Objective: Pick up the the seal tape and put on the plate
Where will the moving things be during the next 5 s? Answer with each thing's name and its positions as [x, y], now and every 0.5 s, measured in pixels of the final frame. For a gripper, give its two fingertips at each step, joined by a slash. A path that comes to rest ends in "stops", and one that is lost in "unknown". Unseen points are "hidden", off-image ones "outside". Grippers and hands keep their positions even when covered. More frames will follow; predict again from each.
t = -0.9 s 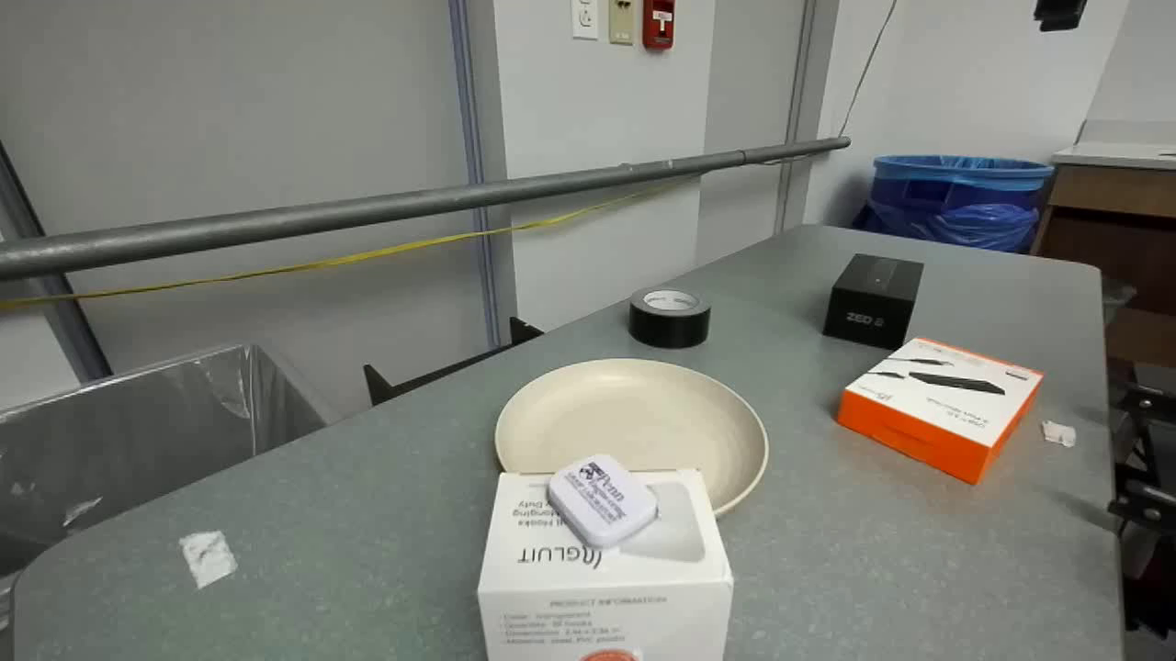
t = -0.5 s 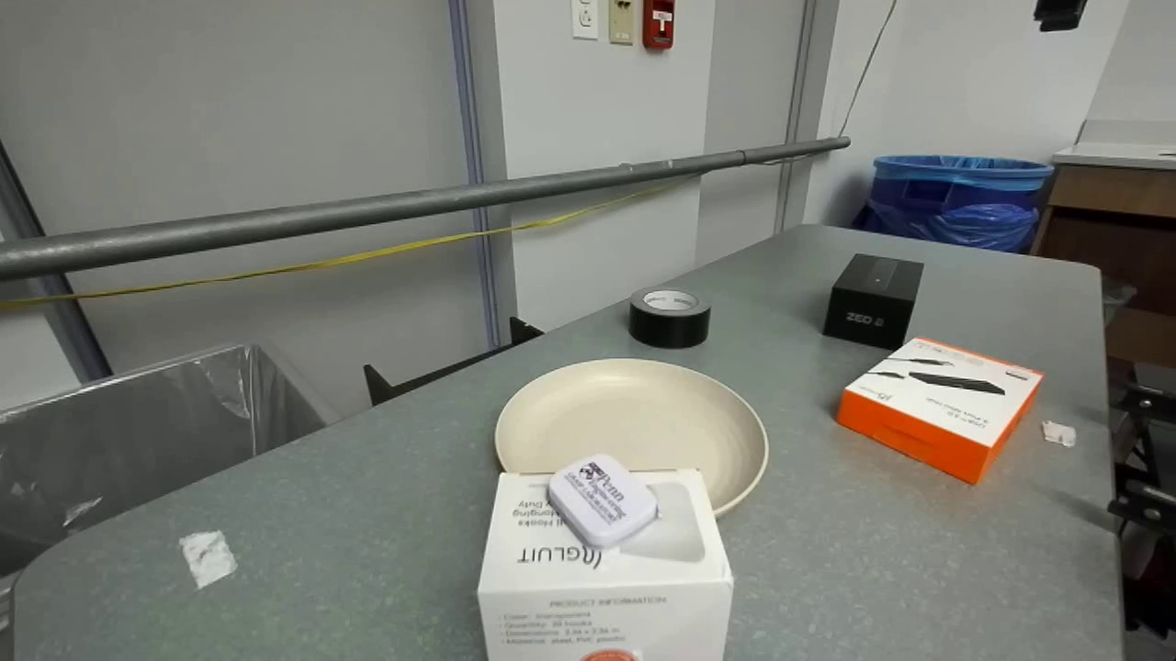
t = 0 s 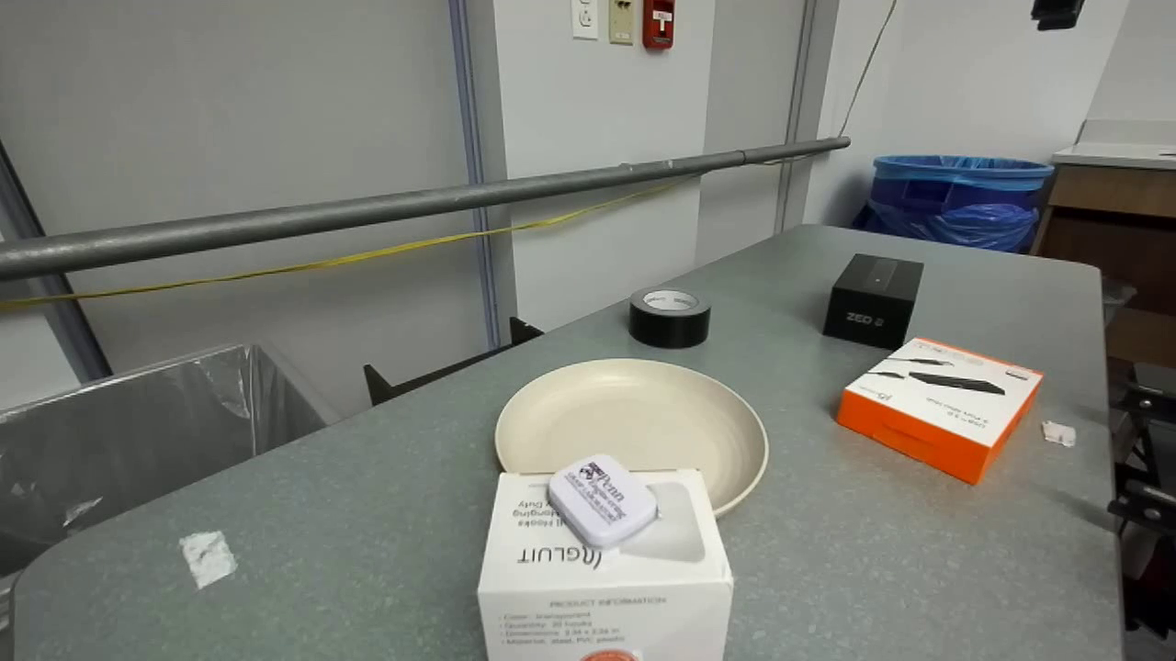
black tape roll: [669, 318] [669, 318] [669, 318] [669, 318] [669, 318] [669, 318] [669, 318] [665, 316] [639, 292] [616, 271] [628, 369]
black robot gripper: [1051, 29]/[1064, 28] [870, 102]/[898, 100] [766, 178]/[805, 169] [744, 196]/[786, 185] [673, 272]/[723, 255] [640, 314]/[691, 295] [628, 322]/[665, 307] [633, 316]/[648, 308] [607, 290]/[619, 283] [588, 271]/[600, 259] [610, 393]/[619, 373]

